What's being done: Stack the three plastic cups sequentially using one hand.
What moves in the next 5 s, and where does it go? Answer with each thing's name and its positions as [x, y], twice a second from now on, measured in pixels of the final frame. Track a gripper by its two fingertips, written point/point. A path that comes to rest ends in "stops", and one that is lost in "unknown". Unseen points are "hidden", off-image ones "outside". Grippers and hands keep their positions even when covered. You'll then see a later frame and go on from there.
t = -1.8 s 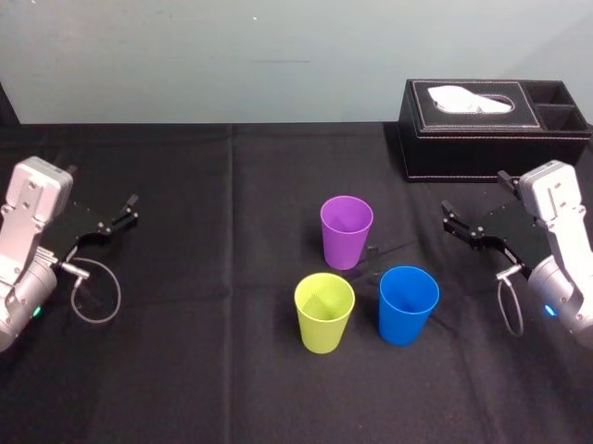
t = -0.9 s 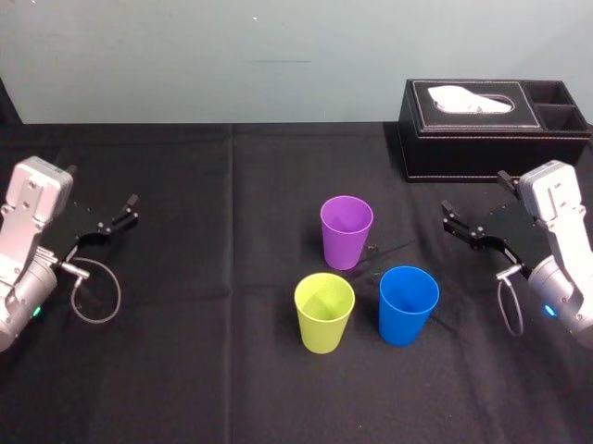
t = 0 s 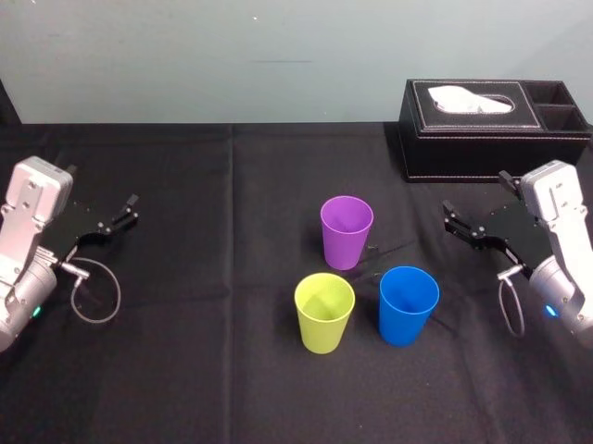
robot's right gripper: [447, 203]/[498, 177] [456, 202]/[509, 175] [475, 227]/[528, 195] [480, 268]/[526, 229] [465, 310]/[504, 266] [435, 338]/[468, 291] [414, 341]/[447, 296] [404, 335]/[437, 291] [392, 327]/[425, 285] [384, 321]/[417, 279] [387, 316]/[414, 283]

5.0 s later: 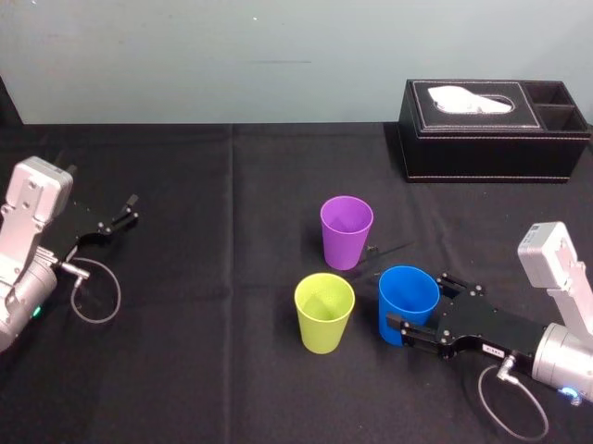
blue plastic cup: [407, 303] [407, 303] [416, 293] [448, 260] [455, 224] [428, 195] [392, 187] [367, 186] [358, 187] [355, 189] [354, 192]
robot's right gripper: [387, 316]/[414, 283] [389, 314]/[413, 284] [393, 307]/[419, 277] [428, 271]/[457, 242] [437, 234]/[469, 205] [407, 202]/[437, 173] [369, 195]/[397, 166] [345, 194]/[373, 165] [338, 192]/[365, 165] [336, 196]/[362, 169] [336, 197]/[362, 171]

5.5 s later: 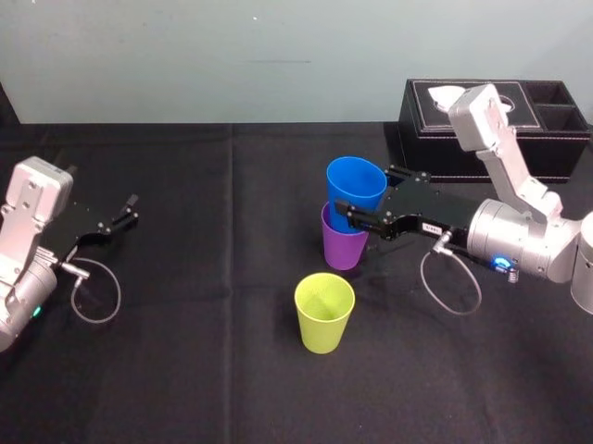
blue plastic cup: [354, 195] [354, 198] [347, 223] stops
robot's right gripper: [336, 202]/[362, 176] [336, 205]/[362, 179] [333, 210]/[368, 174] [333, 209]/[369, 173] [363, 239]/[397, 197] [376, 299]/[405, 253] [357, 334]/[384, 286] [339, 345]/[364, 296] [322, 344]/[347, 295] [306, 334]/[331, 286] [303, 333]/[328, 286]

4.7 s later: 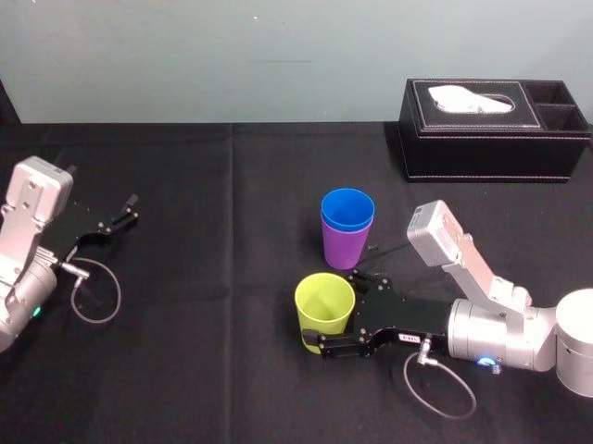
lime green plastic cup: [323, 312] [324, 310] [324, 310] [324, 310] [329, 310] [346, 277] [360, 223] [368, 191] [362, 177] [359, 181] [355, 186]
robot's right gripper: [302, 333]/[327, 286] [304, 331]/[326, 288] [306, 326]/[324, 291] [306, 326]/[324, 291] [309, 332]/[326, 295] [325, 298]/[346, 260] [337, 239]/[360, 203] [345, 205]/[369, 173] [341, 189]/[365, 160] [336, 188]/[360, 161] [334, 196]/[357, 170]

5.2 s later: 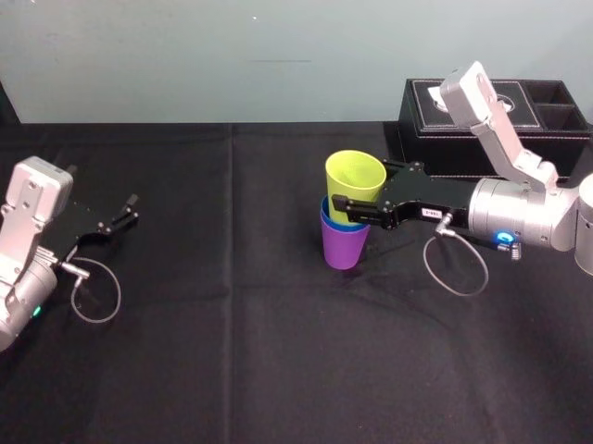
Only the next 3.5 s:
lime green plastic cup: [354, 188] [354, 189] [351, 200] [347, 216] stops
robot's right gripper: [333, 200]/[356, 173] [334, 201]/[356, 175] [331, 205]/[360, 171] [330, 206]/[361, 170] [365, 191]/[402, 156] [422, 207]/[463, 180] [431, 230]/[470, 207] [431, 229]/[470, 206]

